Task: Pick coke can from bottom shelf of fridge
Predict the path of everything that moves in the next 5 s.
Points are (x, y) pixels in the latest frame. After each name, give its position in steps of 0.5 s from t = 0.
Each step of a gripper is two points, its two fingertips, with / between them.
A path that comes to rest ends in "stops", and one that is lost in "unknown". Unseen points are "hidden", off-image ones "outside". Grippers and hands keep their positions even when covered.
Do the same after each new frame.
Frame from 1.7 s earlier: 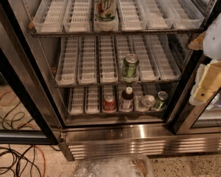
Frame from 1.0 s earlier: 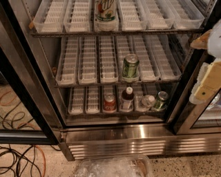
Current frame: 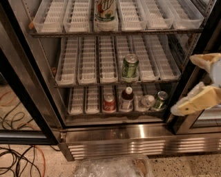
robot gripper: (172, 111)/(191, 57) (160, 110)/(185, 57) (154, 109)/(182, 58) (146, 110)/(178, 62) (128, 115)/(167, 73) (129, 121)/(171, 89) (129, 121)/(173, 94) (128, 121)/(171, 94) (126, 127)/(166, 97) (123, 135)/(163, 107) (119, 140)/(159, 113)

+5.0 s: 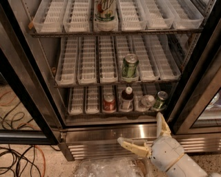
robot gripper: (119, 140)/(159, 113) (116, 143)/(156, 119) (117, 147)/(155, 122) (118, 148)/(153, 123) (114, 144)/(147, 120) (106, 143)/(139, 121) (98, 143)/(131, 122) (99, 138)/(130, 119) (98, 132)/(128, 114) (98, 128)/(128, 111) (99, 124)/(126, 110)

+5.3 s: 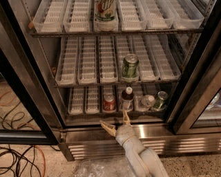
red coke can: (109, 103) (109, 103) (109, 103) (109, 103) (109, 103) (109, 103) (108, 102) (108, 101) (108, 99) stops
robot gripper: (101, 122)/(124, 110) (105, 118)/(119, 111) (105, 117)/(118, 111) (104, 117)/(118, 109) (101, 115)/(118, 106) (100, 112)/(116, 104) (98, 110)/(115, 101) (97, 106)/(116, 98) (97, 102)/(115, 96) (98, 99)/(115, 93) (100, 96)/(114, 92)

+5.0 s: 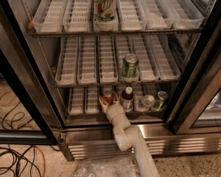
red coke can: (108, 98) (108, 98) (108, 98) (108, 98) (106, 97) (105, 95) (105, 96) (104, 102) (103, 110) (106, 114) (110, 118)
robot gripper: (100, 96)/(114, 92) (100, 97)/(114, 92) (100, 97)/(114, 92) (100, 98)/(113, 92) (98, 97)/(113, 91) (97, 96)/(112, 89) (96, 97)/(112, 90) (96, 105)/(109, 95) (95, 114)/(108, 103) (99, 118)/(111, 107) (102, 123)/(114, 110)

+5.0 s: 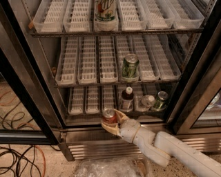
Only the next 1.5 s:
red coke can: (110, 118) (113, 120) (115, 123) (118, 124)
robot gripper: (102, 123)/(114, 110) (104, 126)/(118, 113) (106, 129)/(121, 115) (108, 129)/(124, 116)

